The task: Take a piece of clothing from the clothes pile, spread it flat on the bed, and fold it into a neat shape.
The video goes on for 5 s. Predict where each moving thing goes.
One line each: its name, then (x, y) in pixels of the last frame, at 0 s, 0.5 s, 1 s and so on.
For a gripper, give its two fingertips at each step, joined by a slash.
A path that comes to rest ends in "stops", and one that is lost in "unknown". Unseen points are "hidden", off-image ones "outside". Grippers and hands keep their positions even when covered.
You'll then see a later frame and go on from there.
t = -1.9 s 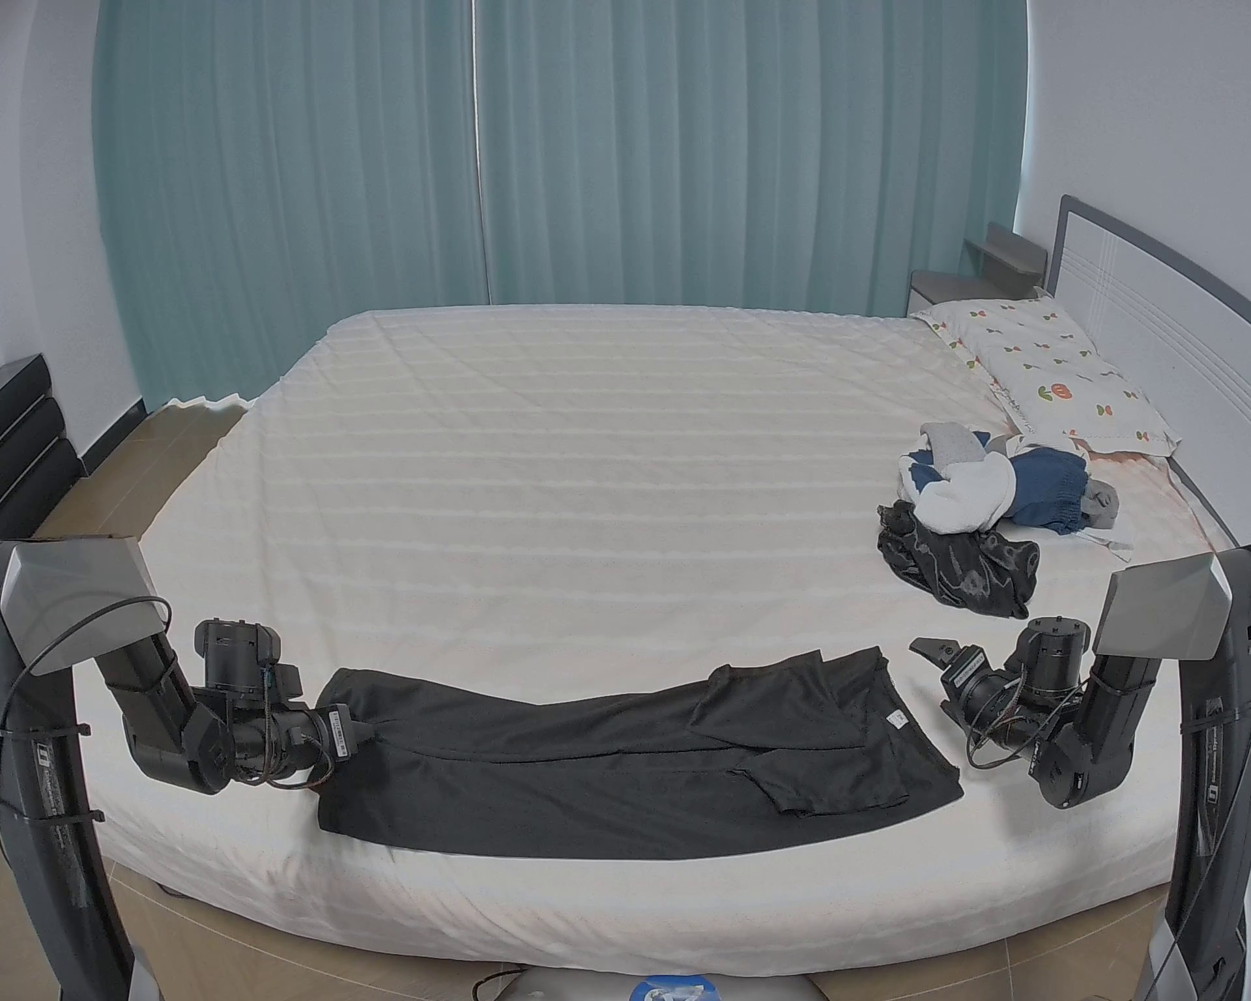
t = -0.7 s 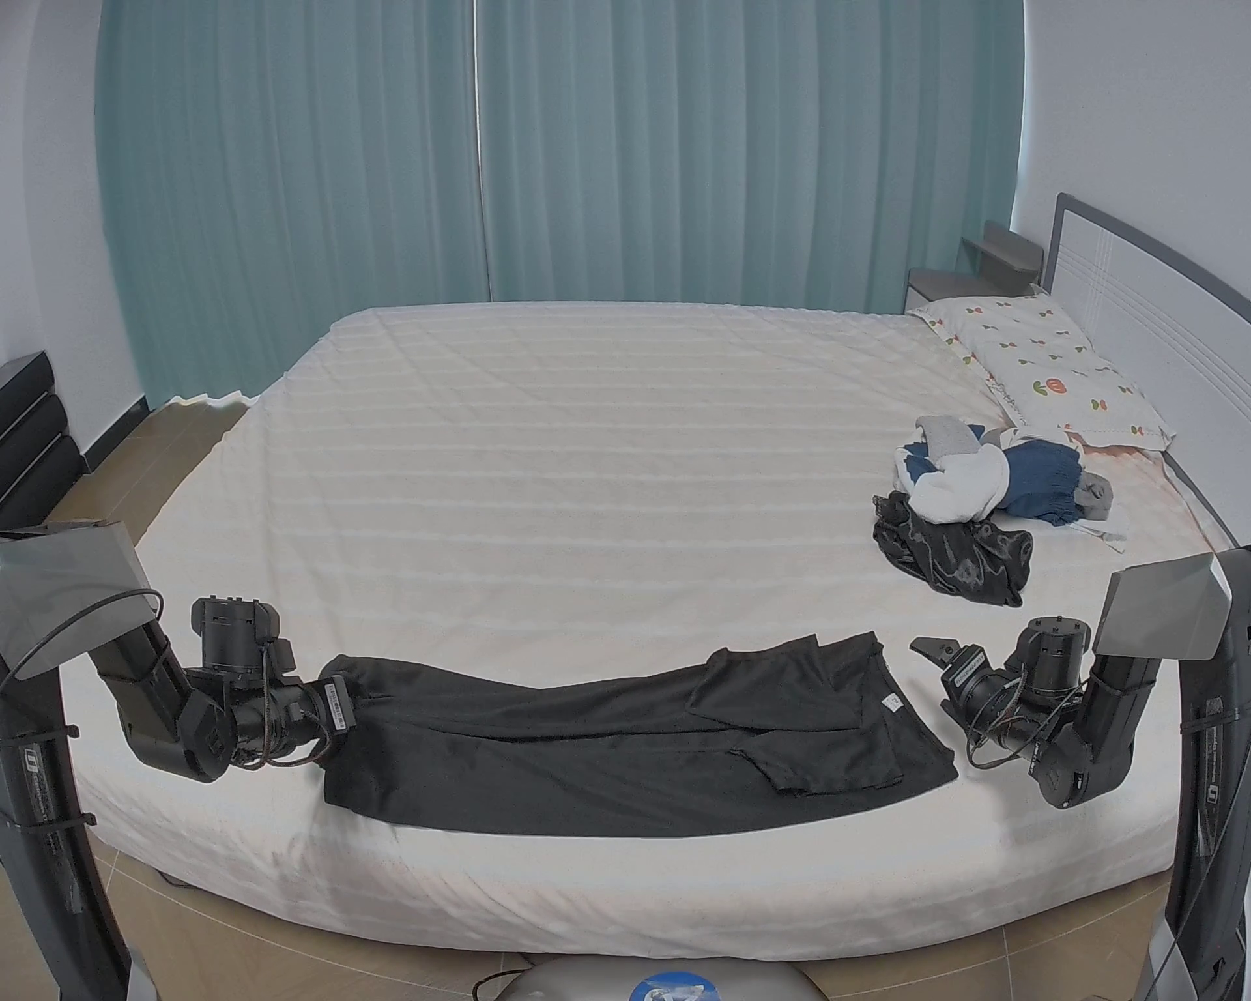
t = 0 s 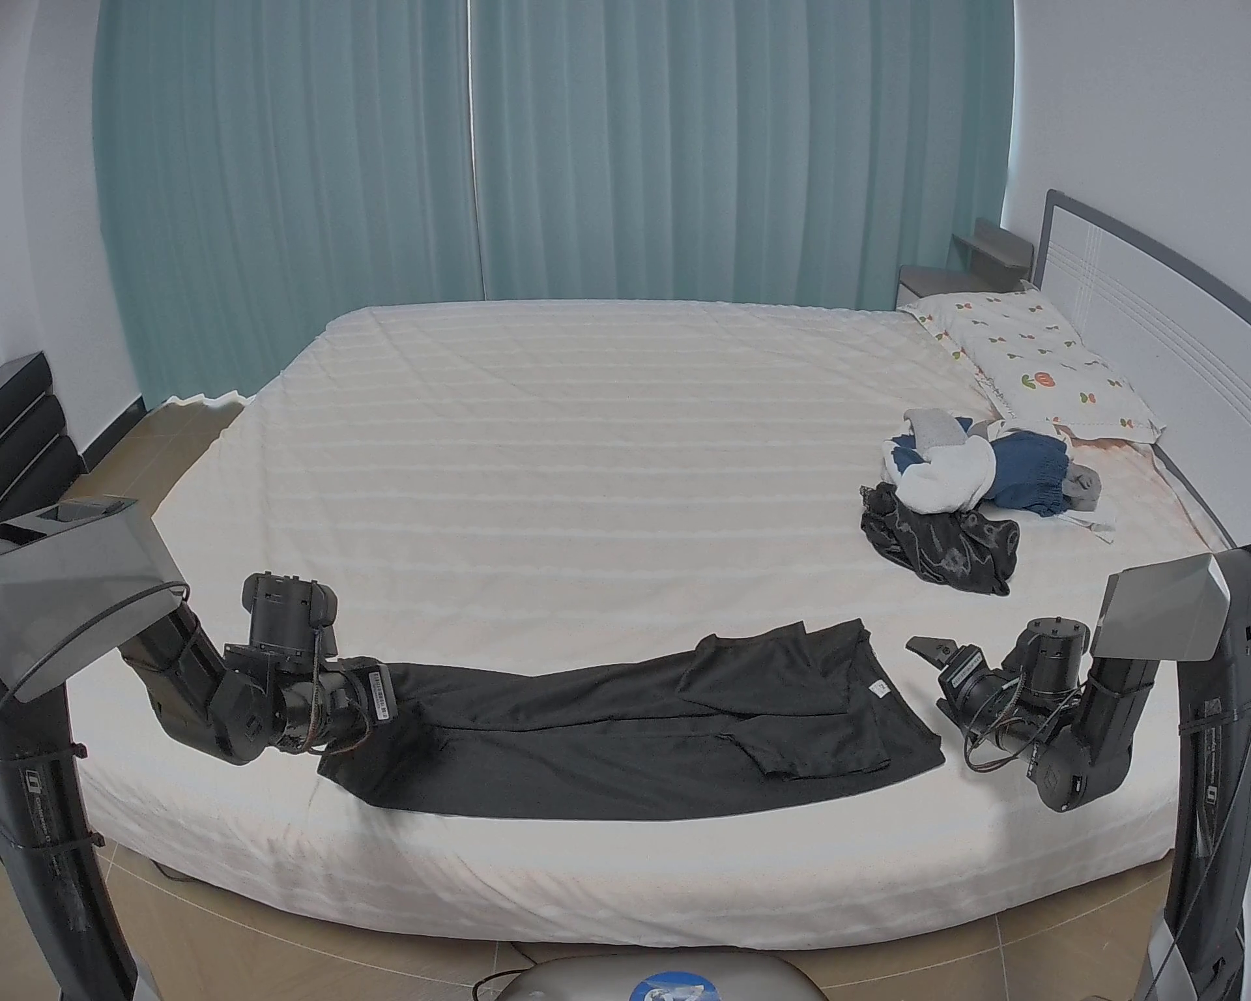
black shirt: (645, 731) (610, 731) (571, 732) (514, 733) (499, 734) (496, 735) (502, 735) (569, 739) (641, 746) (668, 750) (669, 751)
robot's left gripper: (380, 696)/(385, 695) (422, 679)/(427, 678) (489, 660)/(494, 659) (561, 656)/(567, 655) (540, 673)/(621, 637) (485, 706)/(567, 654) (423, 734)/(480, 664) (376, 727)/(423, 653) (384, 716)/(429, 644) stops
robot's right gripper: (918, 636)/(945, 694) (918, 636)/(945, 694) (918, 637)/(945, 694) (918, 637)/(945, 694) (916, 638)/(944, 696) (915, 639)/(943, 696) (914, 642)/(943, 698) (900, 639)/(933, 692) (813, 651)/(866, 684) (741, 622)/(804, 644) (703, 629)/(770, 641)

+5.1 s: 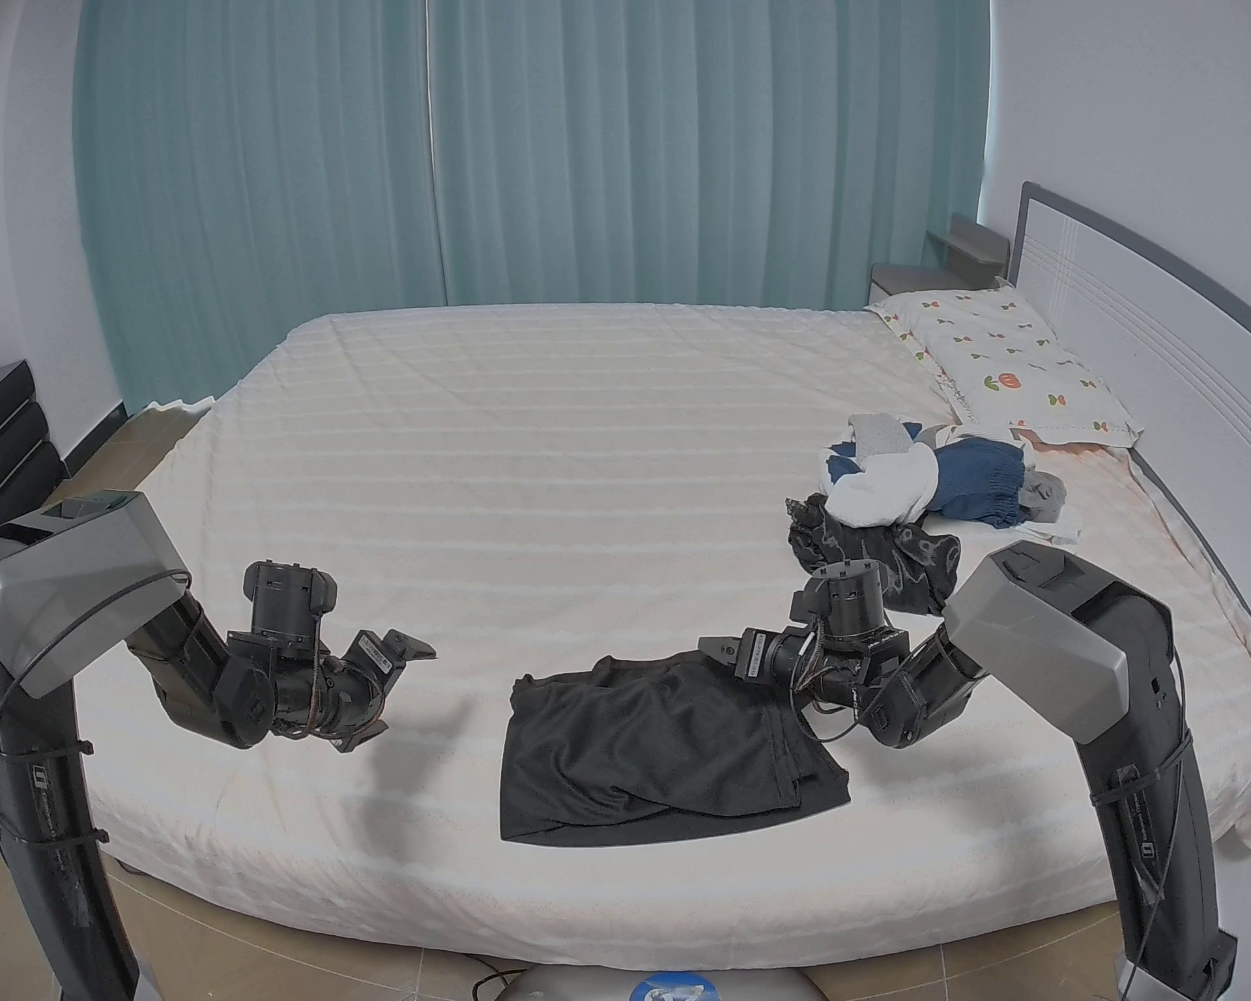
robot's right gripper: (707, 633)/(768, 643) (765, 623)/(769, 624) (781, 625)/(789, 627) (774, 663)/(838, 682) (754, 741)/(820, 750) (749, 761)/(815, 768) (798, 786)/(801, 786) (829, 790)/(832, 790) (837, 792)/(846, 792) (813, 712)/(875, 725) (773, 653)/(834, 675)

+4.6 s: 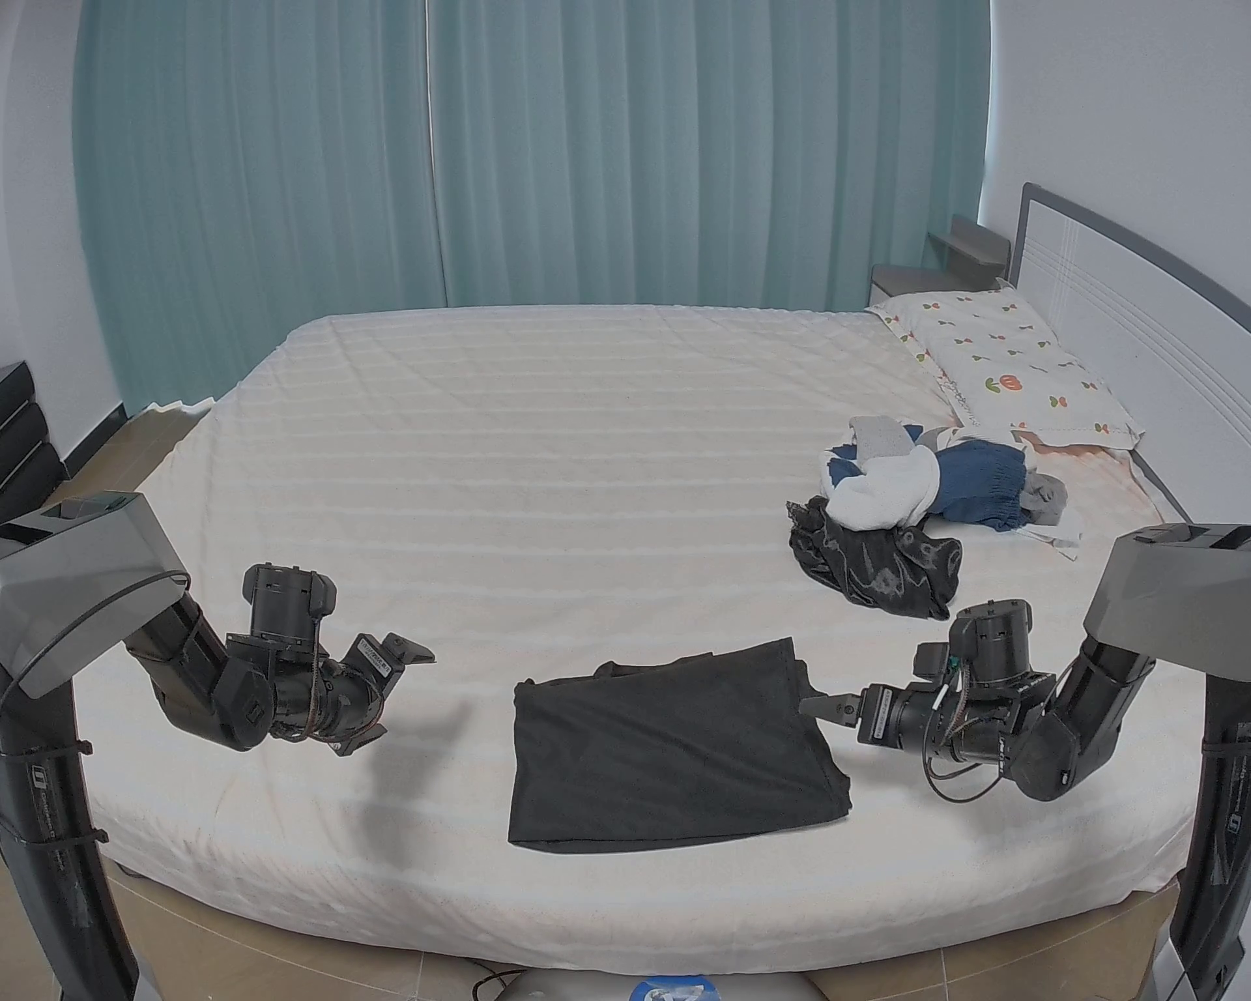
black shirt: (676, 751) (677, 761) (678, 772) (679, 775) (680, 774) (680, 764) (679, 739) (678, 727) (678, 725) (674, 725) (645, 726)
robot's right gripper: (806, 698)/(868, 713) (764, 649)/(824, 672) (752, 644)/(792, 658) (786, 641)/(790, 643) (792, 644)/(801, 648) (788, 636)/(846, 670) (812, 708)/(870, 731) (801, 754)/(840, 762) (822, 777)/(848, 781) (838, 709)/(885, 744) (877, 674)/(905, 725)

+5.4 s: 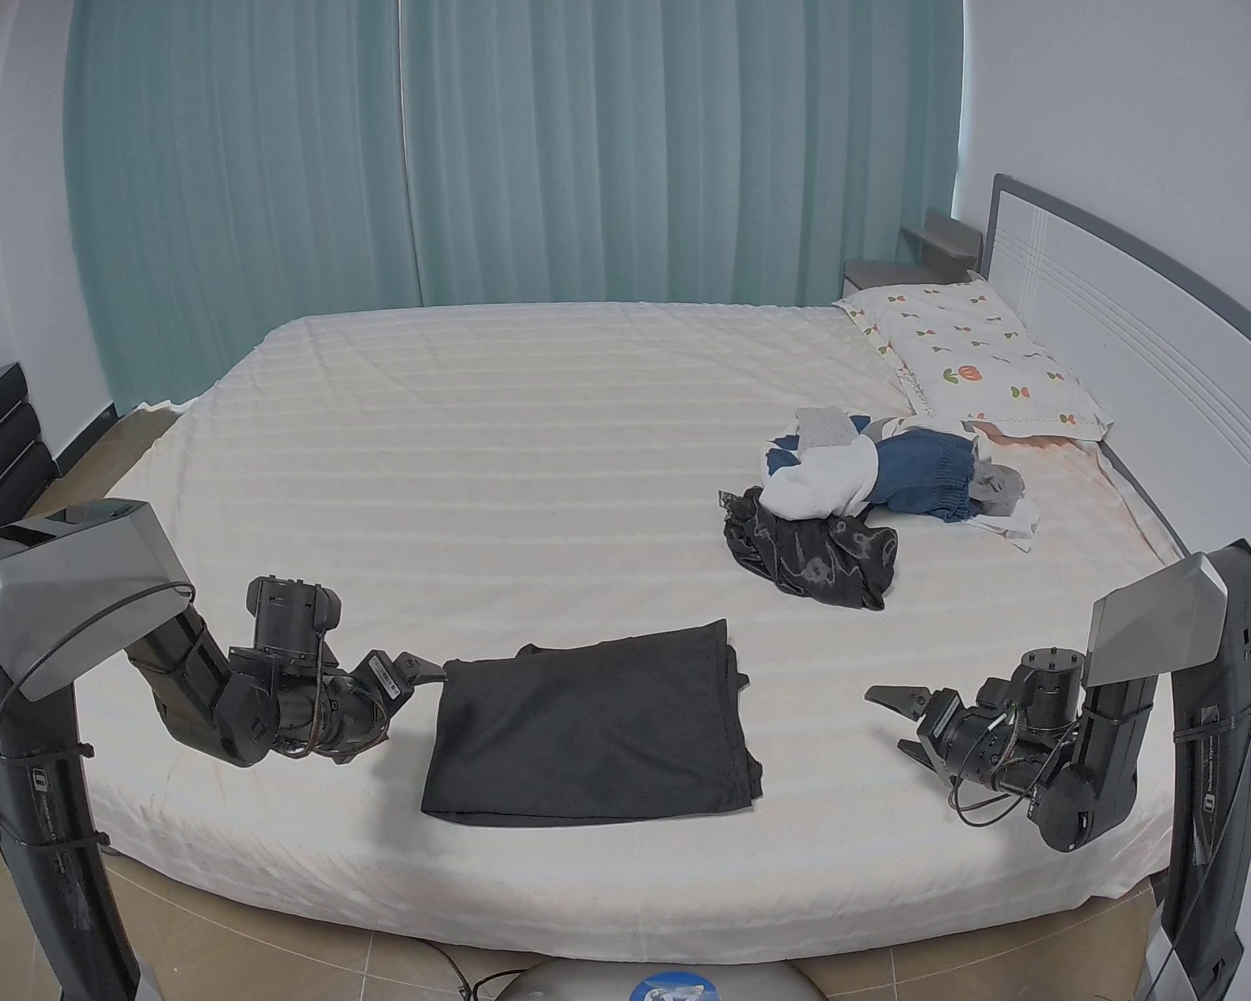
black shirt: (592, 729) (592, 734) (592, 737) (592, 737) (592, 737) (600, 739) (601, 746) (601, 754) (600, 760) (601, 768) (602, 772)
robot's left gripper: (384, 732)/(440, 674) (412, 736)/(478, 703) (430, 741)/(496, 717) (457, 736)/(475, 729) (461, 734)/(466, 732) (456, 731)/(461, 729) (448, 731)/(452, 729) (439, 738)/(444, 735) (437, 745)/(442, 742) (417, 749)/(468, 726) (439, 710)/(502, 682)

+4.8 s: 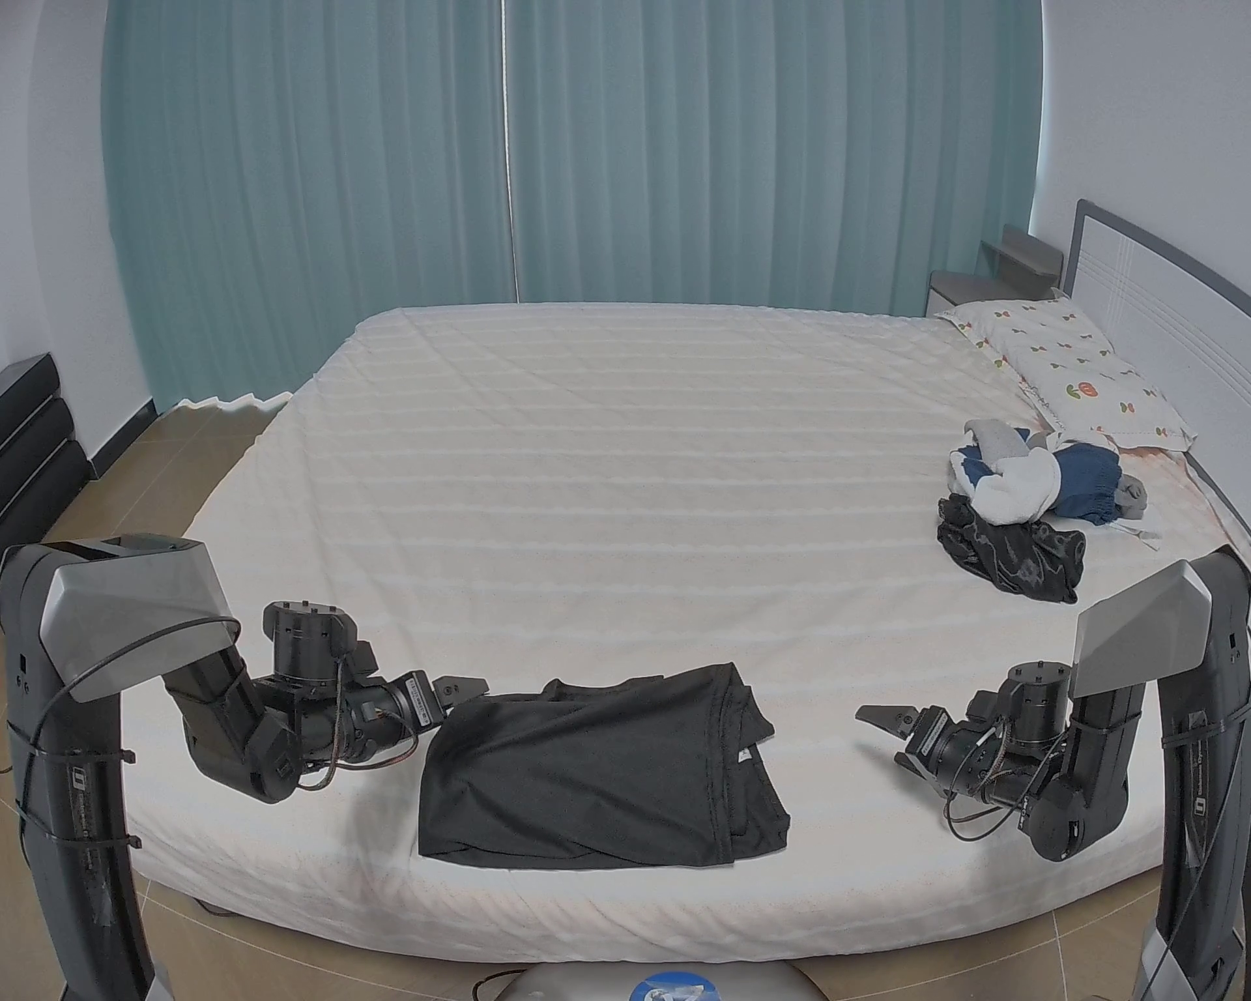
robot's left gripper: (422, 715)/(485, 686) (461, 700)/(477, 693) (447, 689)/(451, 687) (422, 707)/(467, 676) (416, 703)/(472, 655) stops
robot's right gripper: (864, 705)/(900, 748) (864, 706)/(900, 749) (862, 701)/(899, 744) (801, 674)/(845, 713) (698, 646)/(761, 669) (687, 654)/(734, 664) (730, 640)/(734, 641) (716, 632)/(781, 652) (709, 755)/(773, 762) (687, 800)/(754, 797) (719, 812)/(724, 811)

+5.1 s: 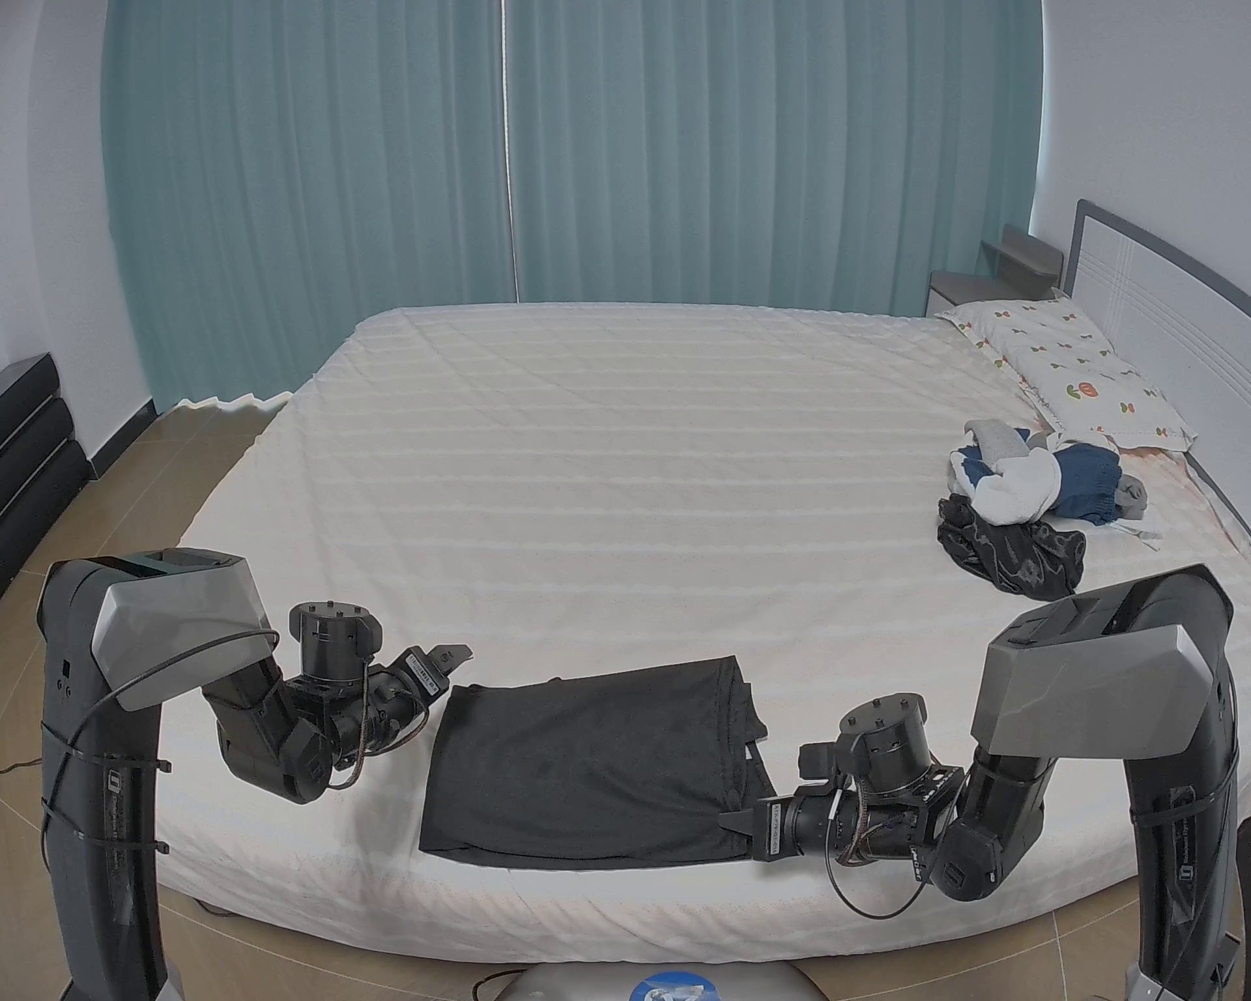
robot's left gripper: (414, 700)/(469, 652) (414, 700)/(469, 651) (414, 700)/(469, 651) (414, 700)/(469, 652) (414, 700)/(468, 652) (414, 700)/(468, 652) (414, 700)/(469, 652) (399, 701)/(451, 649) (341, 656)/(399, 602) (228, 609)/(298, 565) (128, 636)/(201, 613)
robot's right gripper: (724, 809)/(728, 808) (740, 814)/(744, 813) (744, 820)/(769, 816) (716, 706)/(786, 714) (693, 648)/(758, 665) (730, 645)/(734, 646) (727, 641)/(749, 649) (760, 648)/(824, 676) (880, 633)/(943, 663) (1009, 650)/(1070, 657) (1105, 746)/(1162, 726)

